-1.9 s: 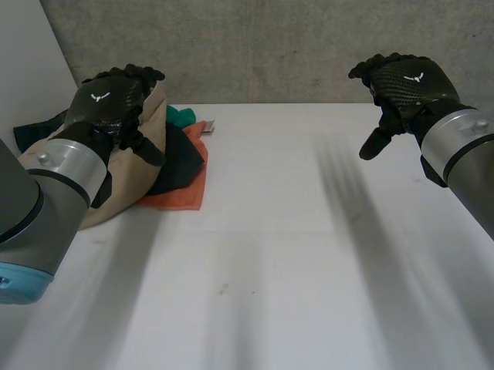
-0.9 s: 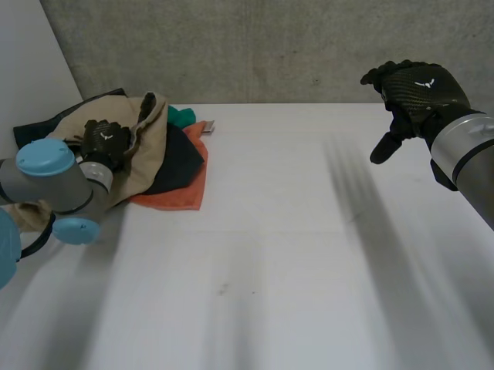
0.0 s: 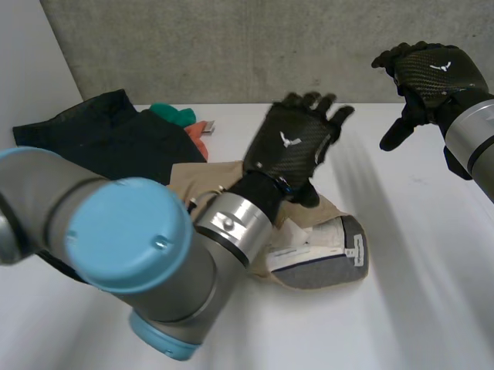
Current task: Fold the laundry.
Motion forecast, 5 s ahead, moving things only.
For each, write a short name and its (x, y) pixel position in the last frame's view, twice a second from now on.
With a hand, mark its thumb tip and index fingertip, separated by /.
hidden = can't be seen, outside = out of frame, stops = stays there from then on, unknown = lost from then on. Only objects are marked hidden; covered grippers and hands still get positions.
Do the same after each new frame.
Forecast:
tan shorts: (239, 222) (239, 222) (239, 220) (260, 207) (269, 224) (270, 225) (270, 225) (270, 226) (280, 202) (290, 187) (296, 191)
left robot hand: (314, 203)/(350, 109) (122, 176)/(138, 104) (123, 223)/(132, 194) (140, 160)/(148, 133) (173, 197)/(184, 171) (181, 192)/(194, 135) (164, 277)/(181, 230) (178, 265)/(191, 230) (167, 189)/(178, 158) (160, 166)/(173, 135) (166, 209)/(184, 176)
right robot hand: (384, 146)/(374, 65) (333, 236)/(303, 157) (251, 272)/(230, 206) (352, 176)/(327, 139) (375, 237)/(345, 172) (353, 205)/(333, 176) (358, 208)/(338, 176) (359, 219)/(338, 187) (396, 189)/(372, 154) (419, 186)/(392, 149) (416, 220)/(387, 184)

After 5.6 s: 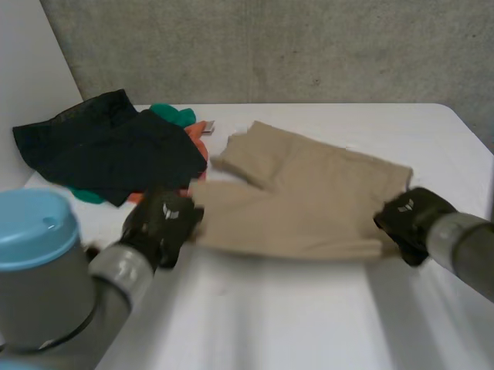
tan shorts: (303, 196) (312, 198) (320, 203) (319, 209) (329, 212) (329, 216) (303, 215) (303, 217) (299, 219) stops
left robot hand: (174, 260)/(198, 225) (211, 198)/(227, 172) (242, 149)/(252, 119) (237, 165)/(253, 105) (224, 184)/(242, 117) (209, 175)/(226, 98) (236, 177)/(253, 101) (280, 191)/(306, 119) (260, 186)/(288, 112) (248, 195)/(288, 114) (248, 201)/(296, 113)
right robot hand: (411, 261)/(381, 225) (417, 224)/(395, 192) (422, 194)/(408, 159) (416, 216)/(410, 173) (426, 229)/(418, 200) (375, 206)/(356, 175) (293, 208)/(282, 169) (355, 200)/(345, 138) (353, 200)/(345, 135) (349, 239)/(339, 175) (340, 244)/(334, 200)

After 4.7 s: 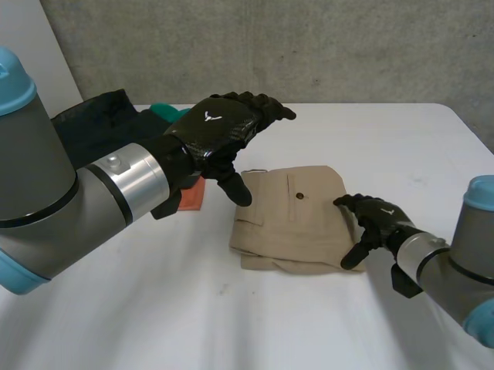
tan shorts: (297, 220) (296, 214) (415, 164) (452, 158) (465, 161) stops
dark navy shorts: (110, 150) (110, 150) (110, 150) (110, 150) (110, 150) (111, 150) (127, 157) (205, 196) (263, 220) (293, 220) (324, 220)
green towel: (133, 153) (133, 153) (133, 153) (133, 153) (133, 153) (133, 153) (136, 153) (150, 158) (159, 161) stops
left robot hand: (245, 202)/(293, 116) (249, 200)/(298, 111) (254, 196)/(304, 106) (260, 202)/(312, 113) (263, 206)/(316, 117) (228, 188)/(270, 108) (143, 167)/(156, 122) (239, 212)/(258, 151) (279, 234)/(301, 166) (234, 221)/(256, 161) (188, 208)/(210, 155)
right robot hand: (346, 265)/(335, 203) (337, 230)/(333, 199) (448, 173)/(454, 144) outside outside outside (365, 193)/(331, 130) (377, 200)/(347, 136) (389, 203)/(361, 140) (403, 199)/(376, 140) (417, 196)/(390, 141)

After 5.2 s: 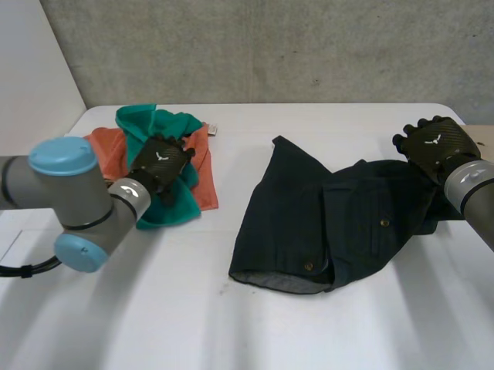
dark navy shorts: (336, 220) (336, 220) (336, 220) (336, 220) (336, 220) (320, 216) (295, 221) (284, 231) (286, 239) (288, 244) (293, 232)
green towel: (159, 164) (130, 163) (101, 161) (73, 160) stops
orange towel: (151, 166) (142, 171) (133, 177) (123, 182) stops
left robot hand: (170, 203)/(192, 153) (163, 211)/(185, 161) (157, 219)/(178, 169) (151, 227)/(171, 177) (226, 240)/(251, 195) (246, 226)/(264, 189) (232, 245)/(244, 214) (281, 280)/(293, 240) (261, 245)/(279, 188) (189, 210)/(214, 157) (194, 210)/(212, 182)
right robot hand: (423, 194)/(395, 141) (421, 198)/(393, 144) (419, 202)/(391, 147) (417, 207)/(388, 150) (385, 236)/(351, 170) (379, 250)/(351, 185) (368, 216)/(344, 170) (327, 171)/(301, 124) (333, 205)/(305, 143) (336, 284)/(309, 220) (327, 287)/(310, 247)

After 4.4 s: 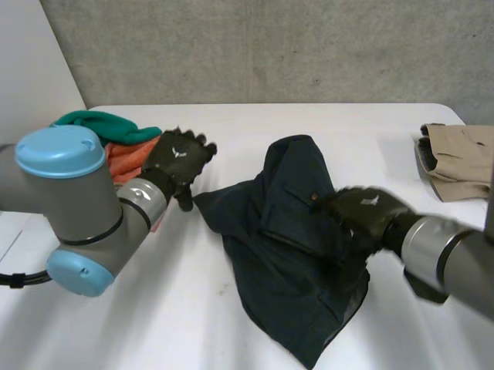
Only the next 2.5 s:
dark navy shorts: (287, 244) (290, 244) (305, 185) (308, 195) (312, 205) (315, 213)
left robot hand: (187, 207)/(214, 148) (198, 221)/(216, 194) (178, 164)/(195, 133) (191, 192)/(208, 163) (205, 219)/(220, 192) (215, 241)/(230, 215)
right robot hand: (343, 274)/(313, 205) (306, 320)/(292, 279) (408, 154)/(381, 119) (402, 181)/(377, 148) (396, 207)/(374, 177) (391, 228)/(371, 200)

